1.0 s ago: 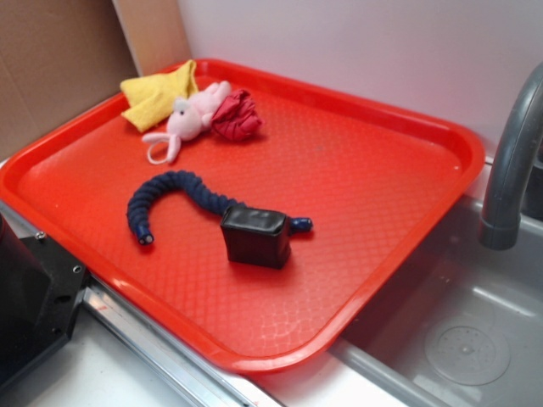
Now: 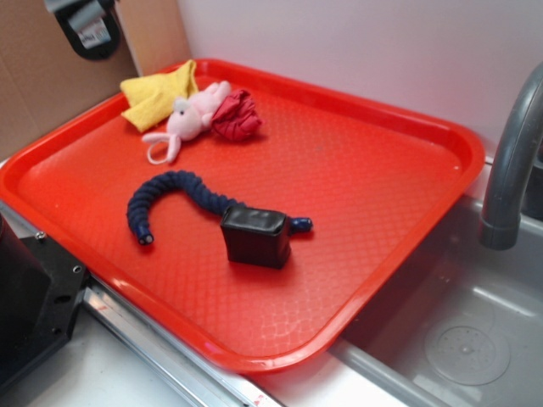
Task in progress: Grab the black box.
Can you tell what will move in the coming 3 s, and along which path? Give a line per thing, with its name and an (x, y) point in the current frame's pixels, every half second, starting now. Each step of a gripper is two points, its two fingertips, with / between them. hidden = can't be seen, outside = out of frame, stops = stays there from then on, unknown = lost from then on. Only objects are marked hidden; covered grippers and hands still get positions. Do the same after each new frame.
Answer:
black box: (255, 237) (255, 237) (255, 237) (255, 237) (255, 237) (243, 215) (231, 193)
robot gripper: (98, 56)/(124, 0) (165, 114)/(186, 49) (209, 175)/(232, 103) (230, 234)/(258, 166) (252, 293)/(283, 229) (250, 262)/(270, 203) (247, 230)/(256, 177)

